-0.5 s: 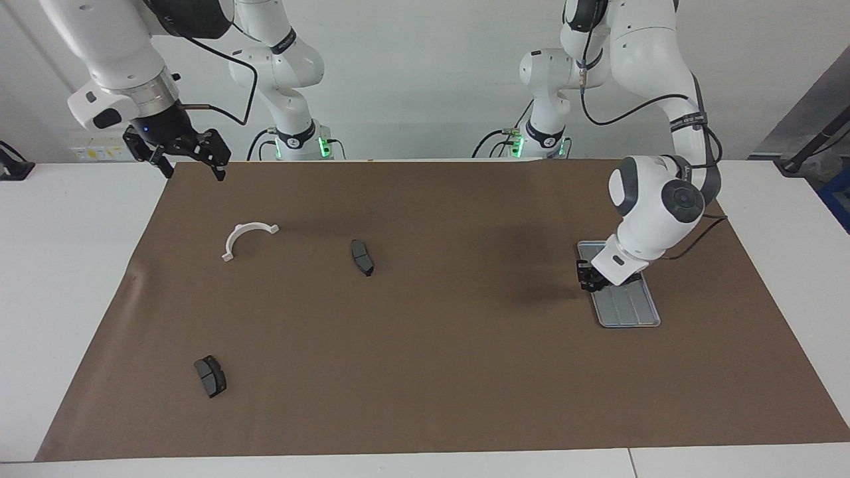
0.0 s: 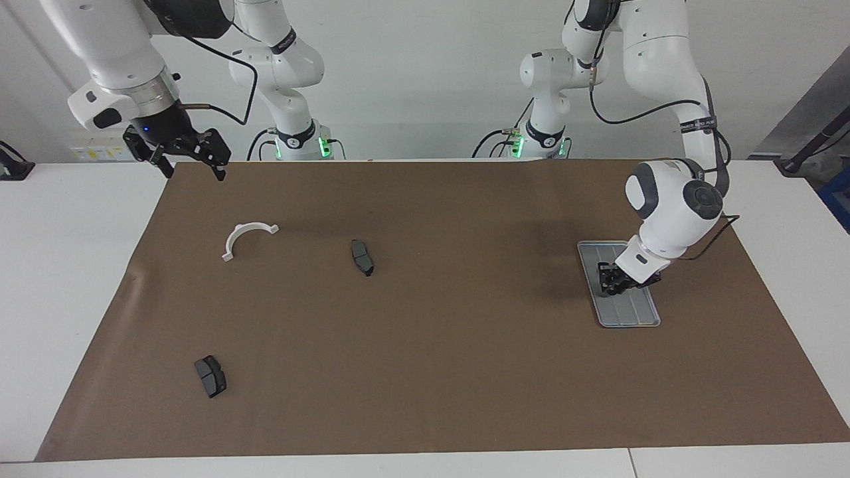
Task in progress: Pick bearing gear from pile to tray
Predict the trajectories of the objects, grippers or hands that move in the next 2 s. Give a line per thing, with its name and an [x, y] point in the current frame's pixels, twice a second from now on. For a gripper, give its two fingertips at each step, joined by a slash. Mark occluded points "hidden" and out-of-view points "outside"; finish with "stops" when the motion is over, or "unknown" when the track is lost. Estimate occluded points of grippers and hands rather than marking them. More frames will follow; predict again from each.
robot's left gripper: [607, 289]/[621, 290] [609, 288]/[630, 290] [614, 271]/[651, 274] [642, 204]/[686, 205] [652, 163]/[698, 163]

